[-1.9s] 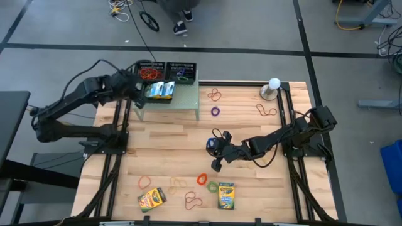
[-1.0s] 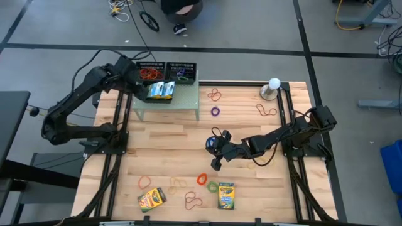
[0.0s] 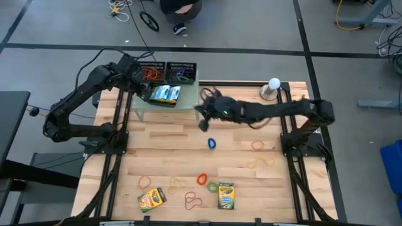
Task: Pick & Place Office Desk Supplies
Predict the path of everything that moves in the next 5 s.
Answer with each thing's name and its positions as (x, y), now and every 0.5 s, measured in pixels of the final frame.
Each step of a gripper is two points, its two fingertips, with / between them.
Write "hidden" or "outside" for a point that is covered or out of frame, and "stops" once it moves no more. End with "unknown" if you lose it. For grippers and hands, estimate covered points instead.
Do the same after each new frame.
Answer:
robot's left gripper: (146, 91)/(148, 92) (146, 91)/(148, 92) (147, 91)/(148, 91) (148, 90)/(150, 91) (148, 90)/(150, 91) (149, 90)/(150, 91) (153, 92)/(153, 92) (155, 87)/(158, 90) (160, 90)/(165, 101) (163, 88)/(167, 97) (163, 90)/(164, 91)
robot's right gripper: (195, 108)/(195, 108) (182, 102)/(182, 102) (178, 101)/(178, 101) (178, 98)/(178, 98) (181, 96)/(181, 96) (180, 98)/(180, 98) (178, 96)/(178, 96) (178, 95)/(178, 94) stops

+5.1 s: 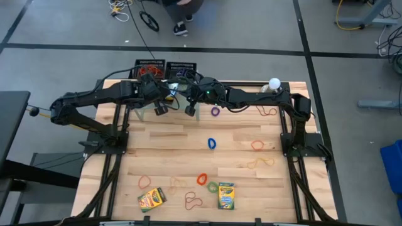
black plastic basket: (162, 94) (162, 94) (161, 94) (163, 93) (167, 93) stops
yellow and blue crayon box: (171, 92) (171, 92) (171, 91) (172, 91) (177, 91) stops
robot's left gripper: (163, 89)/(163, 90) (160, 84)/(160, 84) (141, 82)/(142, 84) (140, 89)/(140, 89) (149, 93)/(150, 94) (156, 92)/(156, 92) (157, 92)/(157, 92) (155, 88)/(156, 89) (151, 92)/(151, 93) (154, 92)/(154, 92) (155, 92)/(155, 92)
robot's right gripper: (180, 93)/(180, 92) (181, 94)/(181, 93) (183, 94)/(183, 94) (194, 96)/(194, 96) (195, 97)/(195, 97) (194, 87)/(194, 87) (186, 89)/(186, 89) (185, 89)/(185, 89) (189, 89)/(189, 89) (186, 90)/(186, 90) (187, 91)/(187, 91)

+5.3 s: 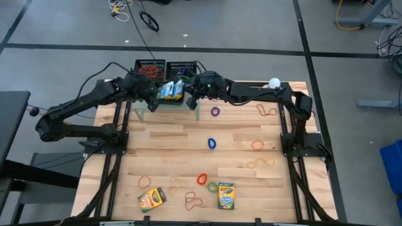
yellow and blue crayon box: (166, 91) (167, 91) (168, 92) (168, 91) (167, 91) (166, 89) (160, 83) (162, 85) (162, 87) stops
robot's left gripper: (157, 93)/(157, 93) (160, 91)/(161, 92) (166, 89)/(170, 99) (169, 89)/(172, 97) (171, 92)/(171, 93) (167, 85)/(167, 85) (154, 76)/(154, 76) (156, 80)/(157, 80) (157, 83)/(159, 84) (151, 81)/(158, 85) (144, 86)/(149, 89)
robot's right gripper: (185, 88)/(185, 88) (185, 89)/(185, 89) (185, 89)/(185, 89) (184, 90)/(184, 90) (184, 91)/(184, 91) (184, 91)/(184, 91) (184, 91)/(184, 91) (184, 91)/(184, 91) (184, 91)/(184, 91) (184, 91)/(184, 91) (191, 94)/(191, 93)

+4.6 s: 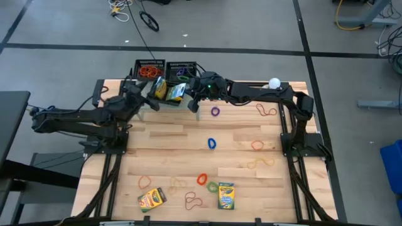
black plastic basket: (167, 94) (167, 94) (167, 94) (167, 94) (170, 94) (174, 95) stops
yellow and blue crayon box: (160, 88) (160, 88) (160, 88) (160, 88) (162, 89) (165, 90) stops
blue hair tie: (212, 143) (212, 143) (212, 143) (212, 143) (212, 143) (212, 143) (212, 143) (212, 143) (212, 143) (212, 139) (214, 129)
robot's left gripper: (149, 80)/(157, 85) (144, 87)/(146, 89) (145, 88)/(145, 88) (152, 92)/(152, 92) (156, 94)/(156, 94) (158, 97)/(159, 97) (160, 95)/(160, 95) (156, 99)/(156, 99) (166, 122)/(166, 123) (186, 144)/(186, 144) (198, 149)/(198, 149)
robot's right gripper: (185, 91)/(185, 91) (191, 94)/(191, 93) (189, 91)/(189, 91) (188, 94)/(188, 94) (182, 92)/(182, 91) (180, 92)/(180, 91) (179, 92)/(179, 92) (193, 94)/(193, 94) (215, 129)/(215, 128) (214, 141)/(217, 138) (213, 140)/(213, 138)

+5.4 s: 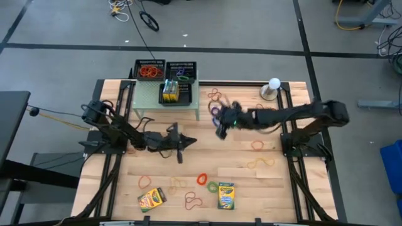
blue hair tie: (215, 121) (193, 76) (185, 71) stops
robot's left gripper: (197, 139)/(197, 140) (188, 135)/(188, 135) (188, 135)/(188, 135) (189, 133)/(189, 133) (190, 138)/(190, 138) (190, 140)/(190, 140) (200, 146)/(200, 146) (201, 154)/(202, 156) (183, 173)/(183, 179) (178, 177)/(178, 181) (178, 178)/(178, 179)
robot's right gripper: (216, 119)/(216, 118) (196, 66)/(197, 66) (185, 65)/(186, 63) (193, 68)/(195, 64) (187, 85)/(188, 85) (202, 96)/(202, 96) (229, 119)/(229, 118) (233, 122)/(233, 121) stops

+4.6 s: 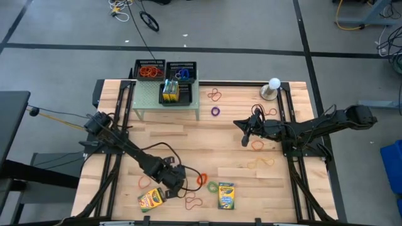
yellow rubber band: hidden (177, 178) (174, 130) (158, 73) (154, 70) (153, 70) stops
robot's left gripper: (178, 179)/(178, 181) (179, 176)/(179, 176) (177, 135)/(177, 136) (151, 66)/(151, 66) (147, 54)/(148, 54) (146, 59)/(146, 59) (142, 60)/(146, 64) (142, 63)/(145, 66) (143, 66)/(149, 72) (142, 60)/(150, 66) (162, 81)/(163, 84)

